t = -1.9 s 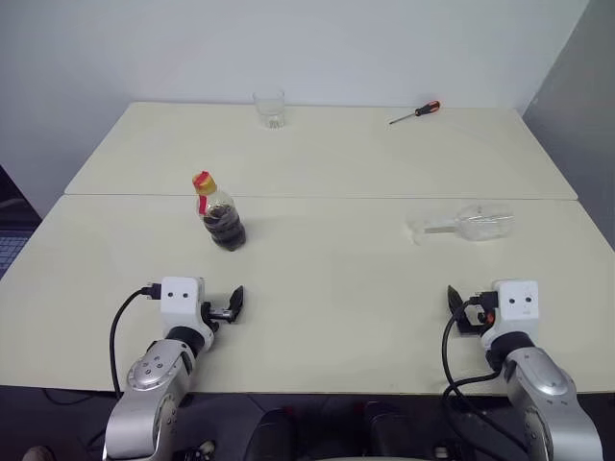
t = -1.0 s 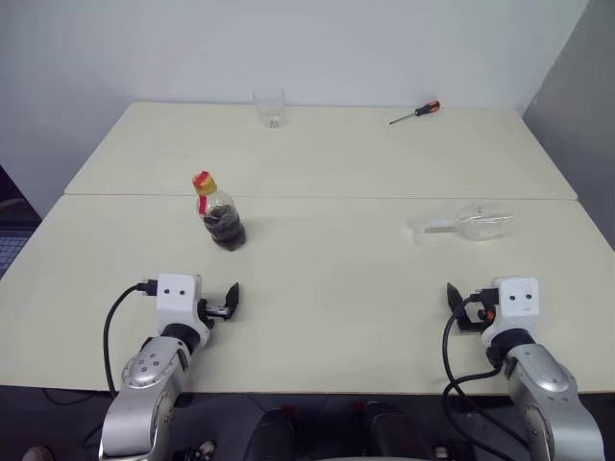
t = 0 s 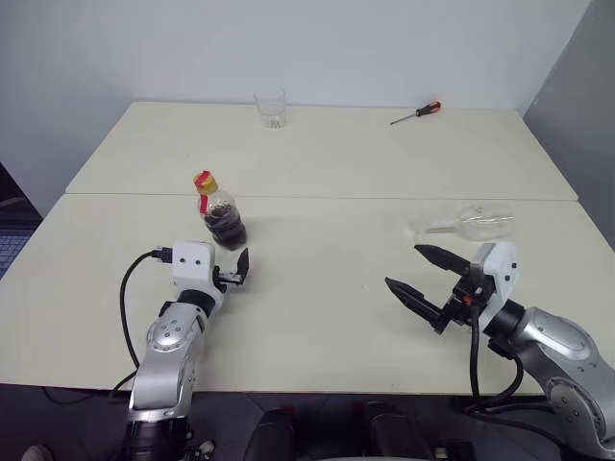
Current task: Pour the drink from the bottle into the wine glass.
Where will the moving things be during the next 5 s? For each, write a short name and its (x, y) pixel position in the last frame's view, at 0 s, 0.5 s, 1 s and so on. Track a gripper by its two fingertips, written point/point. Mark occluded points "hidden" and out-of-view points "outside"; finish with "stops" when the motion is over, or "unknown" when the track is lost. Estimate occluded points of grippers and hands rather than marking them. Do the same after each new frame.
plastic bottle of dark drink: (220, 215) (230, 210) (224, 211) (218, 211) (219, 211) (221, 210) (259, 222) (294, 235) (308, 236) (313, 234) (314, 232)
yellow bottle cap with red tape: (204, 181) (227, 175) (215, 177) (203, 178) (204, 178) (209, 177) (253, 185) (294, 199) (308, 201) (314, 200) (315, 197)
left gripper: (190, 247)/(247, 248) (200, 227)/(255, 229) (196, 222)/(250, 224) (193, 215)/(244, 217) (197, 204)/(245, 206) (206, 204)/(243, 206) (250, 213)/(283, 224) (292, 227)/(320, 244) (310, 227)/(334, 246) (316, 225)/(338, 245) (317, 223)/(339, 243)
right gripper: (385, 278)/(414, 246) (386, 267)/(416, 238) (383, 263)/(414, 235) (381, 266)/(411, 237) (381, 266)/(412, 239) (382, 268)/(415, 242) (356, 213)/(389, 185) (318, 203)/(346, 172) (304, 197)/(321, 175) (305, 188)/(311, 180) (303, 186)/(312, 175)

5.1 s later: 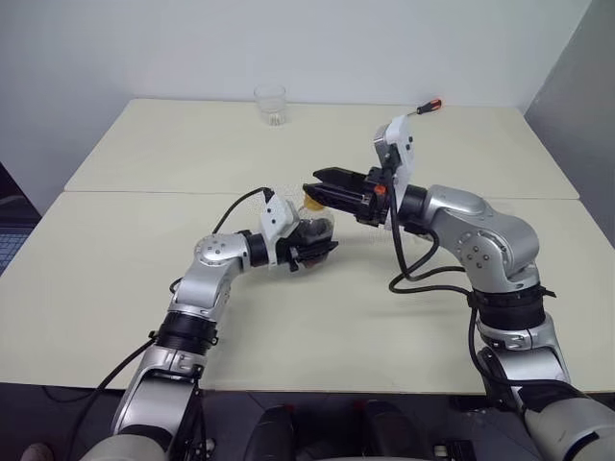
plastic bottle of dark drink: (314, 231) (317, 230) (318, 230) (318, 230) (316, 247) (320, 270) (323, 256) (311, 228) (312, 214) stops
yellow bottle cap with red tape: (315, 197) (318, 195) (319, 194) (319, 193) (315, 210) (318, 236) (319, 216) (307, 189) (308, 174) stops
left gripper: (317, 223)/(339, 243) (320, 222)/(342, 241) (320, 221)/(343, 241) (321, 221)/(343, 240) (325, 237)/(344, 259) (336, 261)/(351, 286) (337, 247)/(356, 270) (317, 219)/(341, 237) (314, 205)/(340, 222) stops
right gripper: (302, 186)/(312, 173) (299, 189)/(309, 174) (299, 189)/(309, 175) (299, 189)/(308, 176) (294, 214)/(298, 196) (300, 249)/(294, 226) (299, 250)/(294, 203) (308, 196)/(328, 159) (292, 178)/(321, 146) (280, 175)/(310, 144) (277, 176)/(303, 150)

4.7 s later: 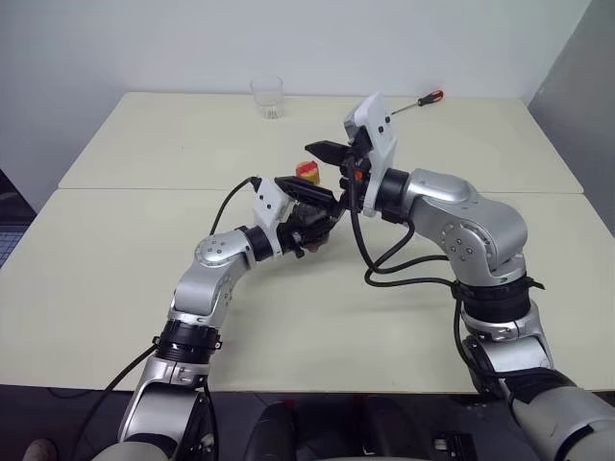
plastic bottle of dark drink: (310, 211) (312, 212) (313, 212) (319, 252) (322, 252) (293, 226) (292, 208) (297, 201) (300, 200) (302, 202) (303, 205)
yellow bottle cap with red tape: (307, 171) (309, 171) (310, 171) (311, 207) (314, 208) (286, 184) (287, 169) (293, 162) (297, 161) stops
left gripper: (312, 204)/(338, 219) (314, 204)/(340, 220) (315, 205)/(341, 221) (334, 243)/(355, 266) (339, 245)/(359, 267) (298, 216)/(325, 233) (290, 199)/(319, 213) (294, 194)/(323, 207) (298, 193)/(327, 206) stops
right gripper: (274, 179)/(305, 147) (280, 174)/(301, 152) (285, 169)/(298, 158) (287, 220)/(286, 199) (282, 244)/(279, 200) (297, 196)/(314, 157) (288, 170)/(318, 136) (268, 164)/(302, 131) (265, 157)/(299, 127) (273, 157)/(307, 129) (283, 163)/(317, 135)

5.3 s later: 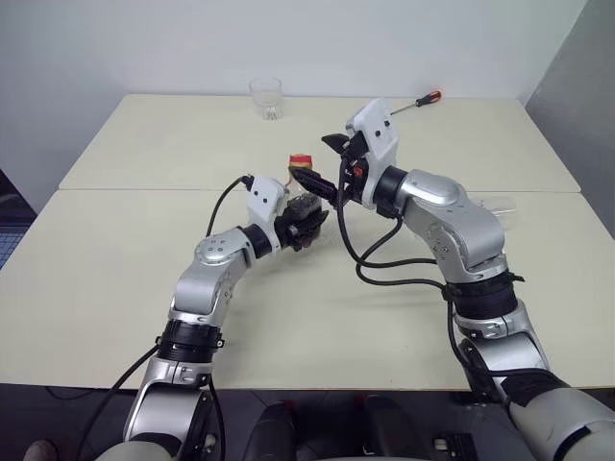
right gripper: (288, 167)/(321, 138) (318, 177)/(350, 150) (308, 185)/(338, 157) (280, 164)/(313, 135) (276, 152)/(311, 125) (287, 158)/(321, 131) (298, 168)/(330, 138) (308, 176)/(339, 146) (299, 175)/(330, 146) (274, 159)/(307, 135) (276, 152)/(300, 135)

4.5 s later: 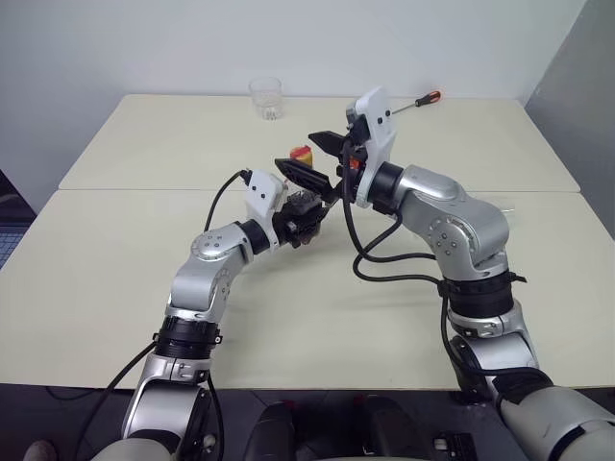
plastic bottle of dark drink: (303, 200) (302, 198) (302, 197) (302, 198) (304, 204) (303, 205) (291, 213) (306, 226) (325, 239) (317, 235) (276, 219)
yellow bottle cap with red tape: (301, 157) (299, 155) (298, 153) (297, 152) (300, 155) (314, 134) (371, 168) (422, 216) (464, 258) (482, 276) hidden
left gripper: (301, 192)/(330, 206) (301, 190)/(330, 204) (301, 189)/(330, 203) (302, 190)/(331, 205) (305, 196)/(332, 211) (304, 198)/(332, 213) (294, 205)/(322, 220) (313, 219)/(337, 237) (338, 233)/(357, 255) (328, 230)/(349, 251) (277, 214)/(306, 228)
right gripper: (274, 159)/(307, 135) (276, 152)/(300, 135) (278, 145)/(293, 134) (278, 144)/(290, 133) (279, 151)/(290, 137) (292, 132)/(305, 118) (351, 167)/(361, 155) (404, 212)/(419, 205) (450, 253)/(468, 250) (451, 267)/(479, 258) (413, 254)/(449, 232)

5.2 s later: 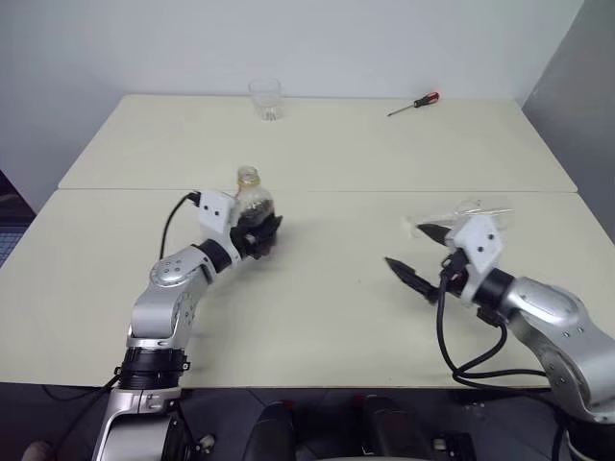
plastic bottle of dark drink: (255, 211) (229, 204) (204, 196) (183, 191) (179, 196) (177, 201) stops
left gripper: (250, 206)/(283, 216) (221, 200)/(255, 207) (192, 194)/(228, 197) (169, 190)/(206, 190) (164, 196)/(211, 197) (145, 209)/(200, 210) (139, 222)/(194, 223) (208, 223)/(251, 234) (283, 231)/(310, 261) (306, 236)/(329, 272) (307, 236)/(329, 273)
right gripper: (384, 257)/(416, 226) (358, 249)/(388, 217) (331, 242)/(360, 209) (309, 235)/(338, 203) (310, 234)/(339, 202) (313, 238)/(341, 206) (328, 246)/(358, 216) (374, 243)/(410, 226) (421, 234)/(466, 231) (440, 218)/(474, 236) (445, 206)/(461, 241)

